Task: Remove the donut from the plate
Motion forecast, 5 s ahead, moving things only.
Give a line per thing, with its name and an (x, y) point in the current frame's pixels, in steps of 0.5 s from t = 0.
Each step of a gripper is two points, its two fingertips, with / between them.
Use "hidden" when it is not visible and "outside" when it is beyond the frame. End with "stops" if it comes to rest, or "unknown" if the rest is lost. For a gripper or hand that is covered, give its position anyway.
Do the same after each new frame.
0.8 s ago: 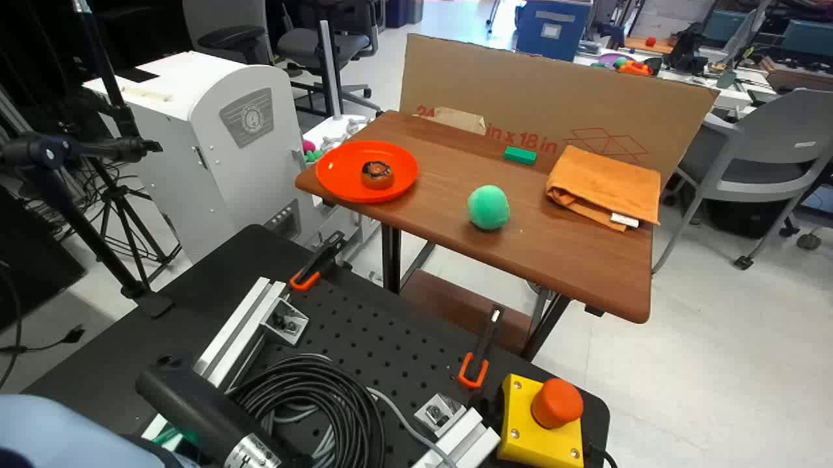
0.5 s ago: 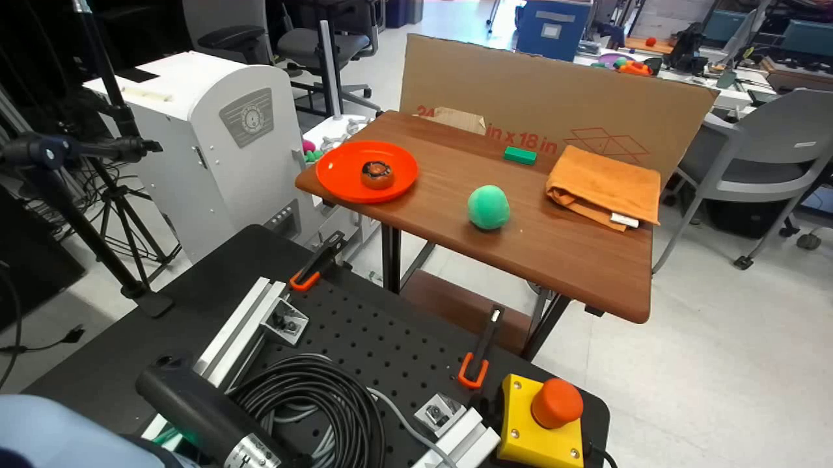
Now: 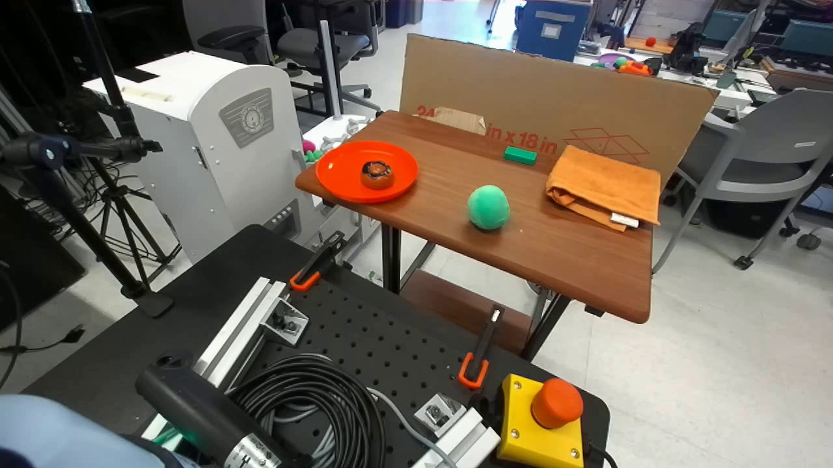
chocolate-topped toy donut: (377, 174) (377, 174) (377, 174) (377, 174) (377, 174) (377, 174) (377, 174) (377, 172) (379, 135) (420, 111) (459, 122)
gripper: outside outside (608, 32)/(509, 48) (465, 81)/(404, 91) (423, 112)/(373, 112) (402, 146)/(356, 141) (398, 171)/(354, 167) (394, 179)/(363, 176) (389, 150)/(359, 147) (442, 95)/(410, 91) (482, 136)/(454, 131)

